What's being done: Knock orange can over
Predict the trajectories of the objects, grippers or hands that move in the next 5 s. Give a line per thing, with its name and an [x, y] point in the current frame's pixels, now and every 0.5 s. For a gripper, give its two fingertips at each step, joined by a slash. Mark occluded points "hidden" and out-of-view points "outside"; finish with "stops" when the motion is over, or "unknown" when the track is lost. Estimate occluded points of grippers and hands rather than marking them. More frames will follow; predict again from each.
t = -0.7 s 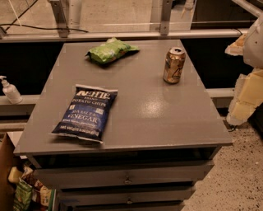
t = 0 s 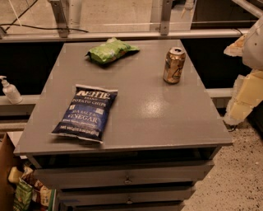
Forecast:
orange can: [174, 66] [174, 66] [174, 66] [174, 66] [174, 66] [174, 66] [174, 66] [174, 66] [164, 73] [151, 81] [147, 86]
robot gripper: [228, 121]/[226, 52] [211, 115]/[217, 56] [201, 104]/[214, 53] [200, 97]/[218, 54] [193, 92]/[214, 55] [183, 87]/[205, 56] [173, 84]/[194, 55] [164, 79]/[182, 50] [158, 83]/[172, 53] [156, 90]/[167, 59] [163, 97]/[170, 63]

